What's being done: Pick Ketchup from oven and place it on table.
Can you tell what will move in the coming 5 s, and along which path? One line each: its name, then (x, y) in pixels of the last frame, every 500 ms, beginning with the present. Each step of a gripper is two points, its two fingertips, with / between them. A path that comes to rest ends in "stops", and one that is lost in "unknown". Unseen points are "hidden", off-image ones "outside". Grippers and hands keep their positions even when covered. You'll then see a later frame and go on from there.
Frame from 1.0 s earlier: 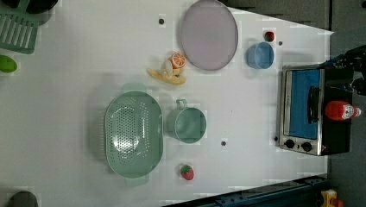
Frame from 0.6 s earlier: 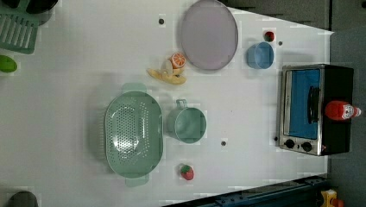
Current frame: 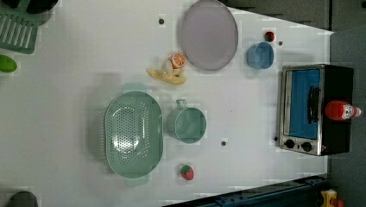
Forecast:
red ketchup bottle: (341, 110) (341, 110) (341, 110) (344, 111) (355, 109) hidden (328, 77) (269, 102) (247, 106) (240, 104) (238, 89)
black robot gripper: outside outside (351, 101)/(350, 124) (350, 99)/(350, 123) (359, 101)/(359, 120) outside (322, 64)/(337, 85) (263, 91)/(278, 107) (242, 96)/(255, 111) (242, 93)/(256, 111) (285, 63)/(300, 87)

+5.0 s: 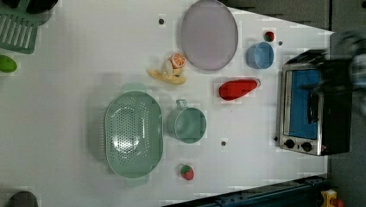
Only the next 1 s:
black robot gripper: (285, 63)/(300, 87) outside (327, 71)/(340, 100)

